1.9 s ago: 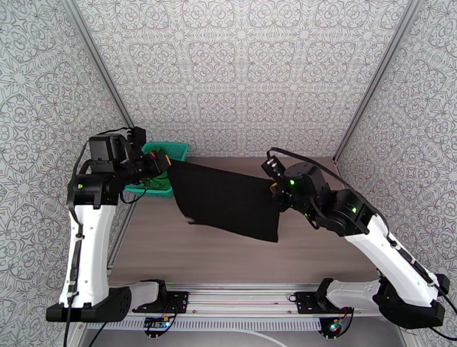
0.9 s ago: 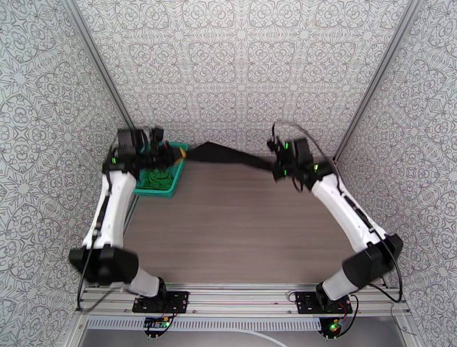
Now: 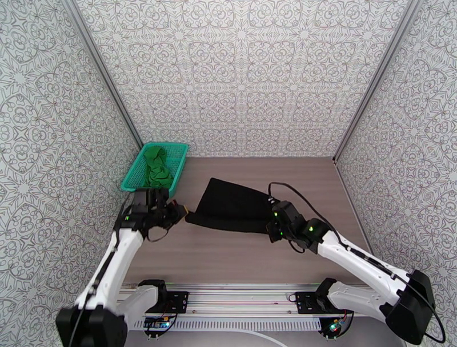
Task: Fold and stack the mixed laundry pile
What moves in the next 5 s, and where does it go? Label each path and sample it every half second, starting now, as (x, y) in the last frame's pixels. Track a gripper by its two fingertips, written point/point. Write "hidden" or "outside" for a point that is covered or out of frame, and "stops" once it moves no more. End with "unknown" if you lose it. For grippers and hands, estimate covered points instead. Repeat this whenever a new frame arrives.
black cloth: (234, 208) (236, 204) (236, 203) (236, 203) (238, 201) (238, 201) (238, 200) (238, 200) (244, 200) (258, 203) (264, 204)
left gripper: (187, 211)/(188, 213) (206, 176)/(206, 178) (210, 175)/(209, 178) (211, 179)/(210, 181) (211, 176)/(201, 183) (201, 165)/(190, 172) (204, 174)/(193, 180) (206, 183)/(196, 189) (214, 190)/(207, 196) (233, 194)/(229, 201) (250, 204)/(247, 211)
right gripper: (268, 228)/(271, 231) (273, 211)/(276, 213) (271, 207)/(273, 209) (269, 202)/(271, 204) (266, 199)/(276, 201) (268, 192)/(278, 194) (269, 198)/(279, 201) (271, 204)/(281, 208) (276, 207)/(285, 211) (287, 207)/(292, 208) (291, 207)/(295, 207)

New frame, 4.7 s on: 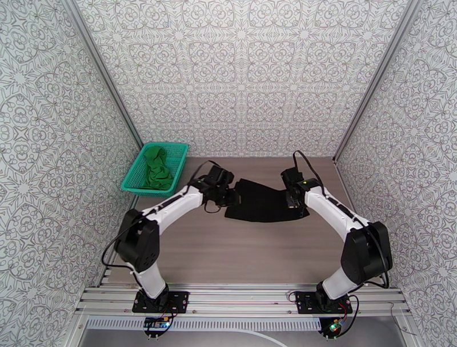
black cloth: (264, 203) (265, 204) (266, 204) (264, 202) (262, 202) (260, 201) (255, 202) stops
left gripper: (240, 196)/(239, 203) (256, 209)/(253, 215) (273, 222)/(267, 227) (272, 206)/(265, 212) (239, 190)/(237, 197) (235, 200)/(233, 206) (235, 201)/(233, 206) (235, 201)/(233, 206) (236, 203)/(234, 208) (235, 203)/(231, 209) (228, 201)/(219, 208)
right gripper: (291, 206)/(296, 207) (291, 207)/(295, 207) (291, 207)/(295, 208) (287, 196)/(291, 197) (283, 196)/(287, 197) (274, 193)/(278, 194) (255, 192)/(259, 193) (243, 197)/(248, 198) (248, 192)/(256, 193) (250, 192)/(259, 194) (241, 208)/(250, 209)

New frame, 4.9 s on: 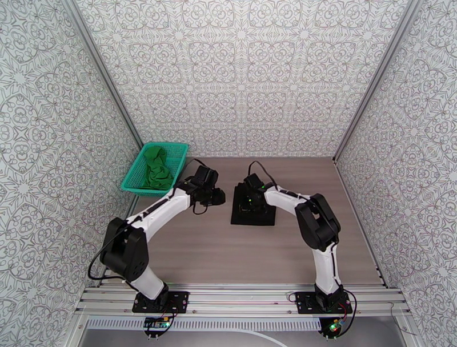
black cloth: (253, 205) (252, 206) (253, 206) (255, 195) (257, 185) (259, 184) (263, 183) (276, 176) (277, 174) (273, 173) (274, 171)
left gripper: (225, 197)/(215, 204) (241, 215)/(236, 221) (257, 223)/(252, 226) (247, 204)/(243, 207) (239, 186)/(235, 189) (225, 190)/(220, 194) (206, 198)/(202, 203) (197, 201)/(193, 206) (194, 200)/(191, 205) (192, 198)/(189, 204) (190, 199)/(186, 205)
right gripper: (241, 209)/(251, 211) (241, 202)/(249, 204) (274, 194)/(278, 201) (270, 200)/(275, 206) (256, 202)/(262, 206) (237, 200)/(244, 203) (229, 194)/(234, 197) (241, 183)/(245, 186) (244, 183)/(248, 186) (258, 191)/(264, 194) (256, 188)/(261, 191)

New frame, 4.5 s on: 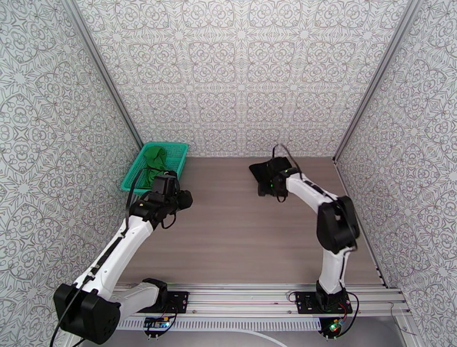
green cloth: (157, 170) (157, 170) (157, 170) (157, 170) (157, 170) (157, 171) (157, 172) (155, 172) (156, 174) (179, 186) (180, 187)
left gripper: (192, 198)/(189, 204) (190, 199)/(186, 205) (188, 200)/(184, 206) (185, 195)/(174, 202) (171, 173)/(152, 188) (165, 172)/(150, 184) (164, 178)/(156, 185) (156, 166)/(153, 170) (149, 136)/(148, 140) (178, 145)/(178, 150) (182, 146)/(182, 150)
right gripper: (258, 191)/(264, 194) (256, 188)/(261, 191) (253, 185)/(258, 188) (252, 183)/(257, 187) (248, 190)/(253, 195) (248, 199)/(252, 205) (249, 207)/(252, 213) (250, 211)/(253, 217) (248, 208)/(251, 216) (234, 216)/(240, 219) (200, 236)/(215, 220)

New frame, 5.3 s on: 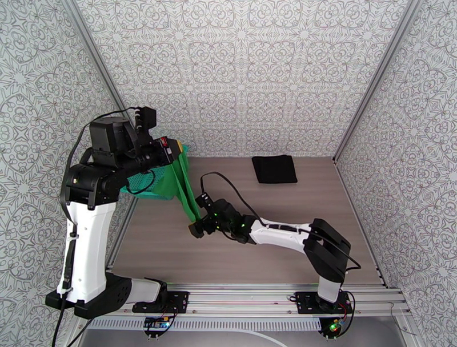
green cloth: (178, 186) (176, 185) (201, 166) (223, 186) (233, 193) (259, 200) (341, 200) (281, 231) (252, 231) (246, 233) (243, 234)
left gripper: (181, 146)/(181, 150) (174, 144)/(174, 148) (145, 134)/(146, 138) (153, 139)/(154, 144) (166, 151)/(167, 155) (206, 174)/(207, 179) (276, 211)/(276, 215) (265, 229)/(264, 233) (209, 236)/(209, 239) (194, 237)/(194, 241) (192, 236)/(186, 247)
right gripper: (189, 226)/(202, 217) (195, 212)/(198, 213) (238, 146)/(251, 135) (266, 165)/(271, 163) (261, 186)/(268, 183) (303, 171)/(306, 169) (371, 163)/(375, 160) (253, 177)/(256, 179) (222, 188)/(225, 190) (228, 197)/(235, 203) (254, 228)/(260, 235)

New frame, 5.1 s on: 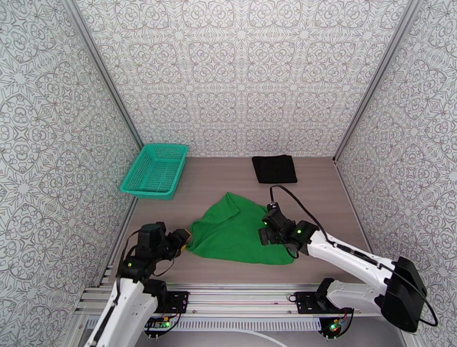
green cloth: (243, 234) (242, 234) (241, 234) (241, 234) (241, 234) (240, 234) (240, 228) (240, 218) (246, 222) (244, 232) (245, 226)
left gripper: (191, 236)/(184, 249) (189, 237)/(179, 253) (212, 215)/(204, 225) (237, 204)/(230, 209) (241, 208)/(237, 210) (234, 199)/(231, 200) (220, 192)/(218, 195) (205, 192)/(204, 196) (195, 202)/(195, 206) (201, 187)/(200, 191) (211, 184)/(196, 189)
right gripper: (260, 236)/(266, 243) (257, 230)/(263, 238) (260, 227)/(265, 234) (266, 230)/(270, 237) (273, 232)/(277, 239) (276, 222)/(280, 229) (283, 214)/(286, 220) (294, 211)/(295, 216) (310, 217)/(309, 222) (298, 213)/(299, 217) (280, 200)/(286, 204)

